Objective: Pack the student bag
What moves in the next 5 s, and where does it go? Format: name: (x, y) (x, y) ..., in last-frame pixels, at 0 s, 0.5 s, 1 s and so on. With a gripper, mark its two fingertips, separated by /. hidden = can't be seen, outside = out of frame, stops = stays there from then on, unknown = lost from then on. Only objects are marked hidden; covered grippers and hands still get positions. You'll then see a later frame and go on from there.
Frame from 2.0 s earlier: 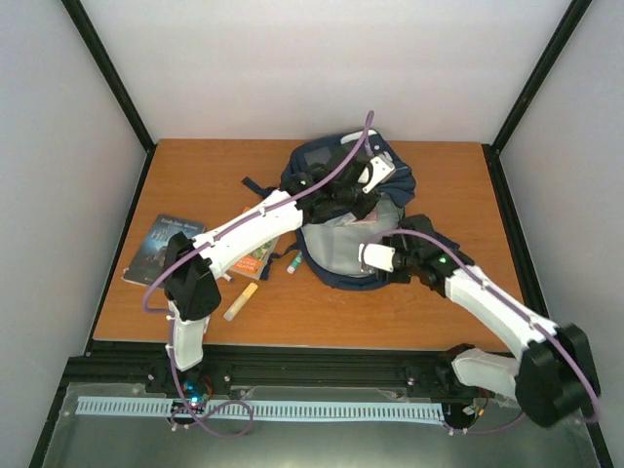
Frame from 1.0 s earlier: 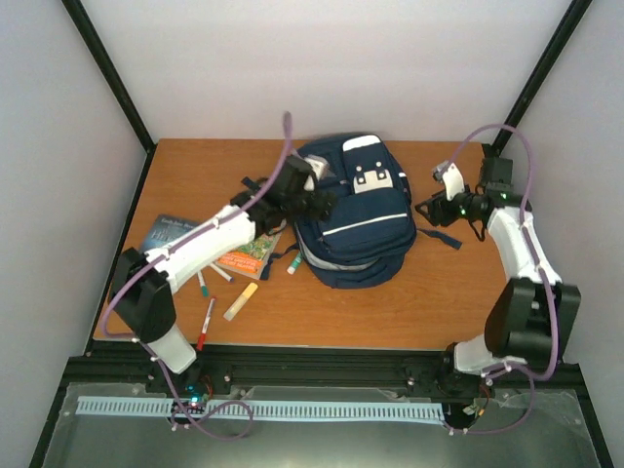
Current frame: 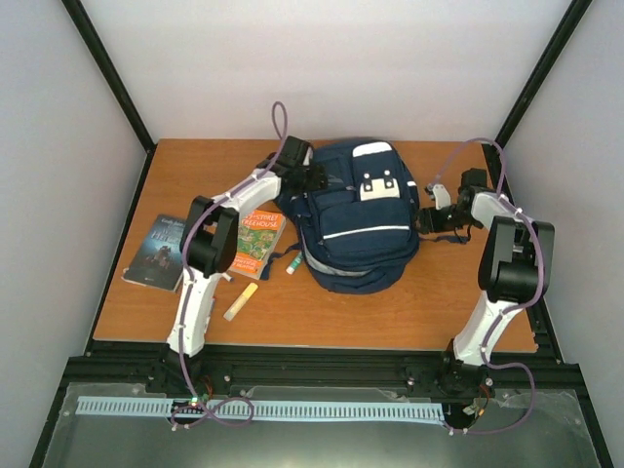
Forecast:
navy blue backpack: (355, 214) (387, 241) (389, 244) (391, 247) stops
white and green glue stick: (296, 261) (313, 272) (315, 275) (317, 279) (319, 281) hidden hidden hidden (254, 301) stops
robot's left gripper: (308, 186)/(329, 182) (350, 199)/(370, 200) (349, 203)/(374, 209) (309, 219)/(333, 228) (303, 269)/(320, 277) (313, 278)/(322, 283) (292, 291)/(298, 294) (259, 302)/(266, 304) (246, 303)/(263, 305) (238, 249)/(275, 249) (231, 222)/(266, 217)
robot's right gripper: (407, 226)/(422, 225) (437, 264)/(455, 259) (449, 264)/(470, 258) (434, 244)/(454, 233) (406, 240)/(421, 231) (404, 239)/(420, 230) (404, 239)/(420, 230) (404, 239)/(419, 230) (404, 240)/(420, 230) (397, 219)/(414, 206) (315, 242)/(326, 229)

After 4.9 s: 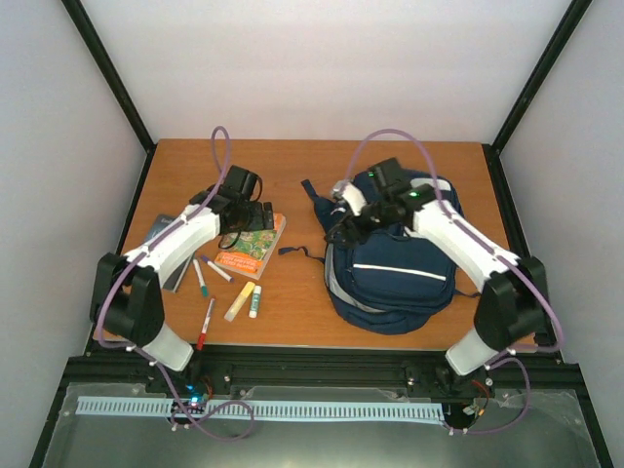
orange paperback book: (251, 243) (251, 243) (250, 244) (263, 243) (280, 242) (281, 243) (283, 242) (284, 240) (287, 233) (287, 230) (285, 228)
robot's left gripper: (232, 223)/(267, 219) (222, 220)/(255, 211) (224, 237)/(256, 228) (237, 245)/(266, 236) (252, 253)/(280, 246) (243, 254)/(272, 243) (246, 258)/(273, 244) (258, 250)/(280, 233) (267, 244)/(283, 226) (270, 238)/(283, 221) (274, 238)/(280, 230)
robot's right gripper: (326, 239)/(337, 225) (277, 250)/(289, 240) (273, 251)/(286, 243) (279, 252)/(292, 244) (298, 242)/(312, 235) (293, 230)/(305, 225) (298, 232)/(304, 230) stops

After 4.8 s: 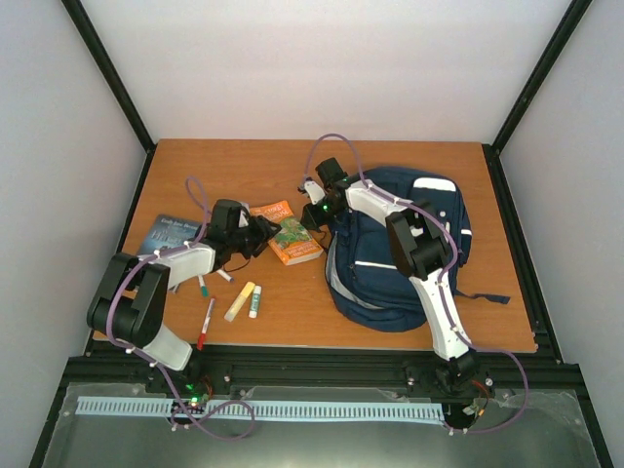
orange paperback book: (287, 232) (281, 221) (284, 213) (300, 229) (311, 257) (315, 277) (322, 279) (330, 257) (322, 254) (312, 249) (315, 250)
robot's left gripper: (272, 239)/(281, 228) (274, 234)/(278, 230) (267, 208)/(272, 206) (291, 230)/(294, 231) (297, 265)/(300, 268) (303, 285)/(304, 289) (301, 273)/(307, 288) (303, 272)/(305, 276) (294, 267)/(298, 270) stops
robot's right gripper: (301, 228)/(305, 227) (306, 225)/(318, 220) (325, 191)/(349, 174) (351, 213)/(362, 189) (326, 256)/(325, 228) (325, 263)/(322, 241) (329, 249)/(328, 245) (336, 235)/(335, 231) (379, 245)/(386, 233) (402, 306)/(409, 290) (399, 308)/(403, 292)

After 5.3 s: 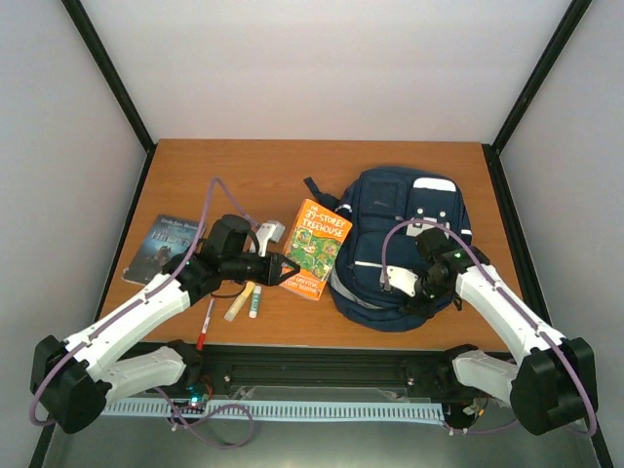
navy blue backpack: (396, 248) (396, 248) (395, 228) (396, 225) (396, 225) (394, 223) (393, 221) stops
orange paperback book: (316, 250) (317, 252) (318, 264) (316, 265) (315, 267) (320, 270) (335, 265) (362, 247) (381, 237) stops
robot's left gripper: (294, 268)/(299, 269) (295, 270)/(300, 271) (297, 282)/(302, 283) (294, 283)/(298, 284) (294, 284)/(298, 285) (295, 285)/(299, 286) (311, 285)/(314, 286) (347, 258)/(350, 257) (371, 242)/(374, 240) (365, 246)/(374, 243) (342, 247)/(359, 243)
robot's right gripper: (401, 313)/(404, 298) (402, 295)/(402, 294) (402, 244)/(402, 243) (392, 286)/(395, 279) (388, 287)/(393, 274) (394, 266)/(394, 266) (404, 207)/(405, 206) (406, 200)/(407, 200) (405, 198)/(406, 198) (404, 212)/(404, 212) (404, 214)/(405, 214)

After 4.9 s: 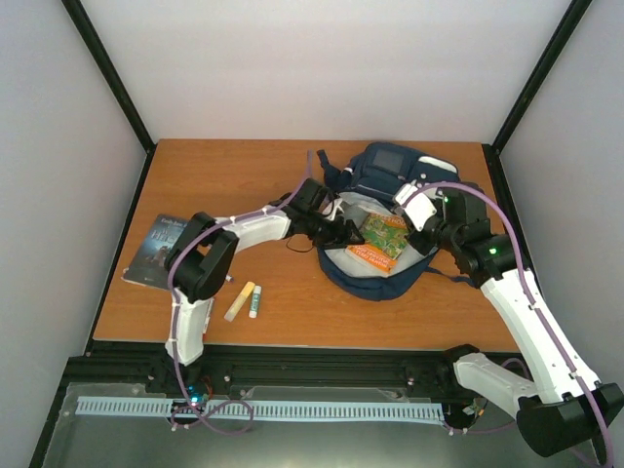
orange paperback book: (381, 238) (380, 241) (379, 244) (389, 223) (392, 207) (392, 207) hidden hidden hidden hidden hidden
robot's left gripper: (347, 246)/(363, 242) (357, 264)/(364, 265) (361, 276)/(361, 276) (375, 254)/(375, 254) (387, 237)/(387, 237) (378, 242)/(378, 242) (343, 252)/(343, 252) (290, 254)/(299, 254) (254, 249)/(290, 243) (259, 236)/(295, 233) (287, 232)/(321, 231)
robot's right gripper: (404, 215)/(404, 215) (401, 213)/(402, 213) (396, 216)/(397, 216) (394, 219)/(394, 218) (394, 219)/(394, 218) (395, 218)/(395, 218) (389, 244)/(390, 243) (376, 271)/(377, 267) (370, 239)/(392, 205) (366, 263)/(385, 231) (374, 244)/(401, 215)

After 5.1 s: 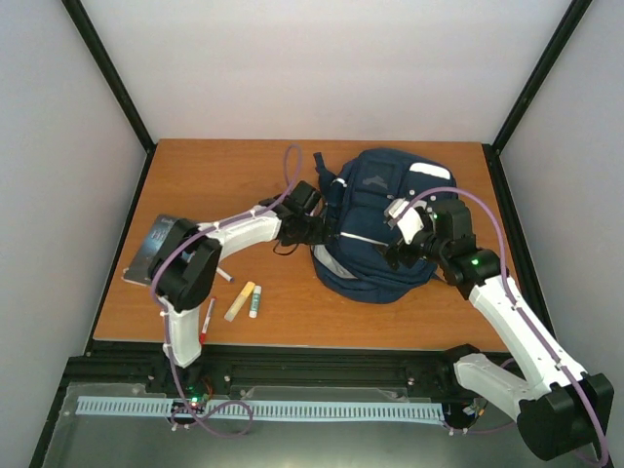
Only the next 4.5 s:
robot's left gripper: (298, 237)/(330, 236) (314, 245)/(345, 247) (215, 234)/(247, 219) (158, 279)/(180, 248) (165, 287)/(183, 255) (164, 284)/(178, 251) (166, 268)/(180, 237) (141, 268)/(158, 234) (139, 288)/(153, 255) (151, 291)/(163, 259)
robot's right gripper: (373, 246)/(398, 217) (373, 248)/(393, 222) (371, 253)/(389, 226) (369, 257)/(386, 231) (369, 260)/(385, 233) (368, 262)/(384, 236) (368, 263)/(383, 238) stops

